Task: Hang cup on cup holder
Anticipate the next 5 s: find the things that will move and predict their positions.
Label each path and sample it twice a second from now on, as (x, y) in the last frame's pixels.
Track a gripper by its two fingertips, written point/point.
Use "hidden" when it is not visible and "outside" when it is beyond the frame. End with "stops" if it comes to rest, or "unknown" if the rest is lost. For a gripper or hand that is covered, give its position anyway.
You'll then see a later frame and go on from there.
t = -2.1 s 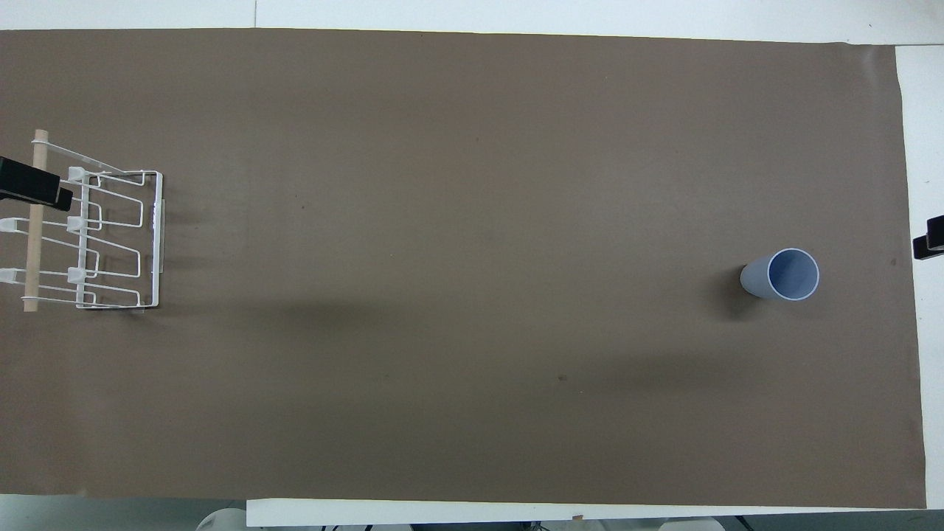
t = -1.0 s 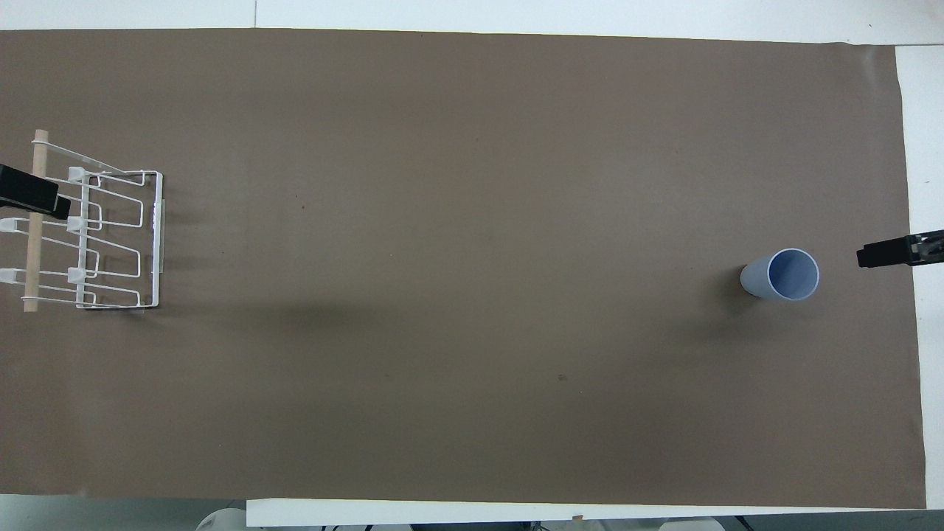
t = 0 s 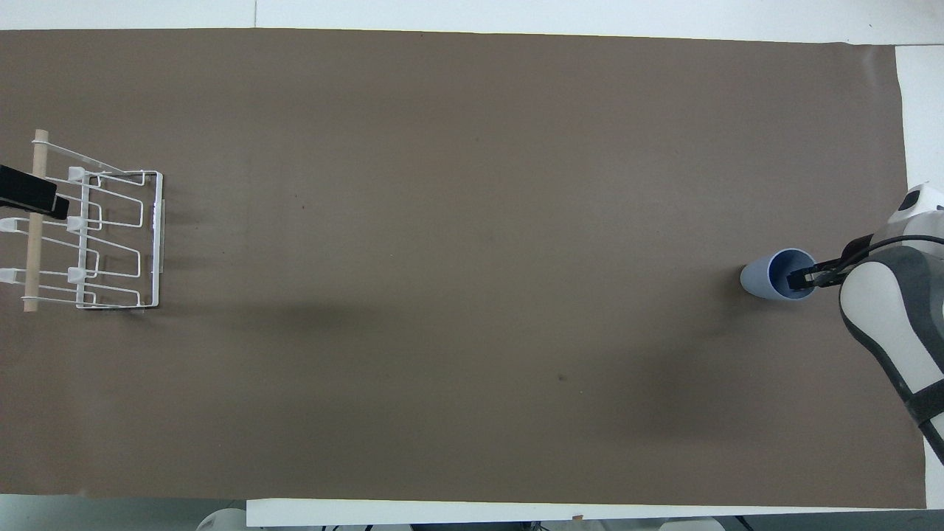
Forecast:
blue plastic cup: (779, 274) (773, 279) (658, 247) (509, 234) (411, 248) (406, 251) (406, 251) (406, 250) (406, 248) (365, 246) (282, 237)
robot's left gripper: (55, 208)/outside (55, 208)/outside (57, 208)/outside (118, 224)/(38, 237) (198, 181)/(148, 245) (270, 186)/(250, 264) (344, 191)/(332, 262) (390, 209)/(378, 276) (398, 219)/(388, 270) (350, 212)/(341, 262) (231, 202)/(213, 249)
robot's right gripper: (814, 276)/(788, 281) (799, 276)/(796, 277) (678, 245)/(676, 245) (531, 247)/(530, 245) (434, 267)/(433, 266) (429, 270)/(427, 268) (430, 269)/(427, 268) (430, 269)/(428, 267) (433, 265)/(431, 264) (443, 270)/(424, 254) (614, 233)/(579, 198)

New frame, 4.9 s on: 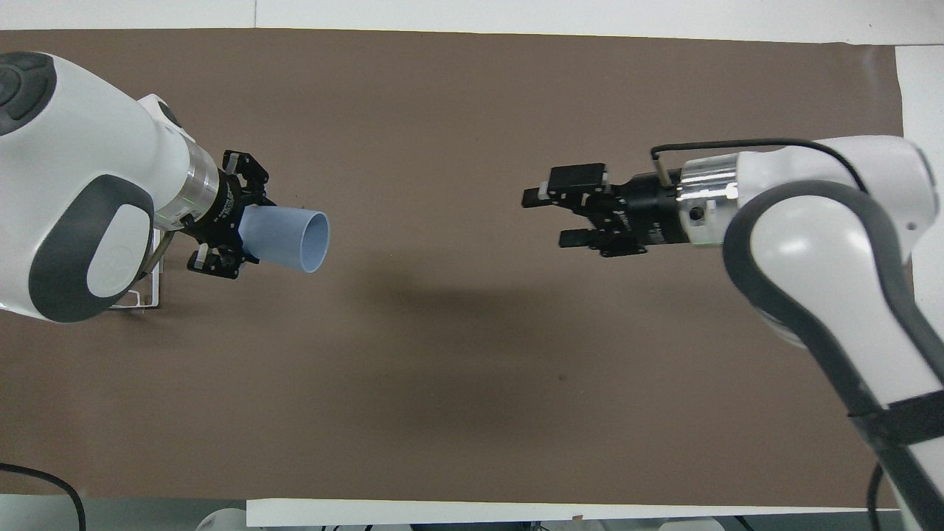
blue plastic cup: (282, 237) hidden (7, 112) (13, 116) (30, 127) (33, 135) (52, 154) (95, 184) hidden hidden hidden
robot's left gripper: (264, 206)/(250, 254) (110, 149)/(83, 199) outside (4, 89)/outside (26, 98)/(3, 144) (26, 109)/(4, 155) (44, 129)/(23, 174) (61, 125)/(33, 184) (28, 114)/(8, 181) (11, 136)/outside (19, 153)/outside
robot's right gripper: (560, 238)/(528, 202) (754, 231)/(696, 216) outside/(858, 232) outside/(879, 254) stops

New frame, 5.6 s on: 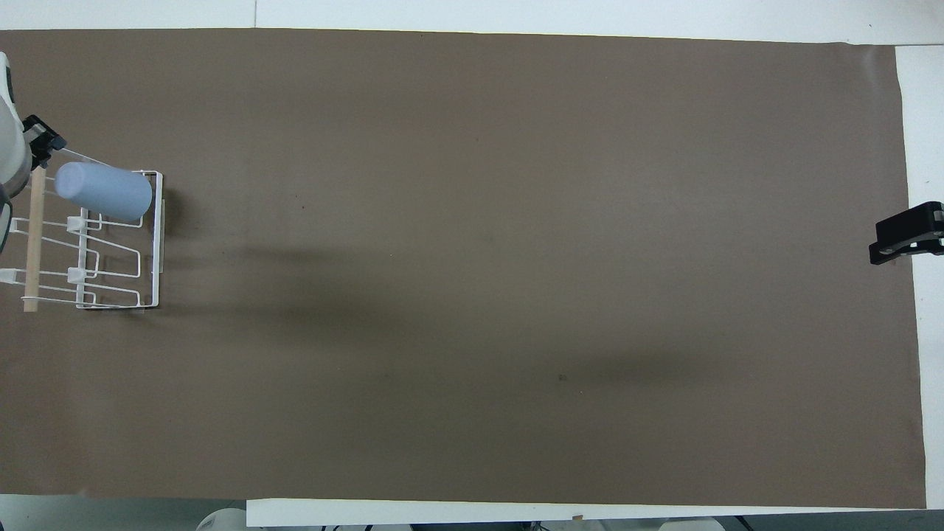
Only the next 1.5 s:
robot's left gripper: (26, 158)/outside (34, 151)/outside (85, 190)/outside (85, 222)/(3, 238)

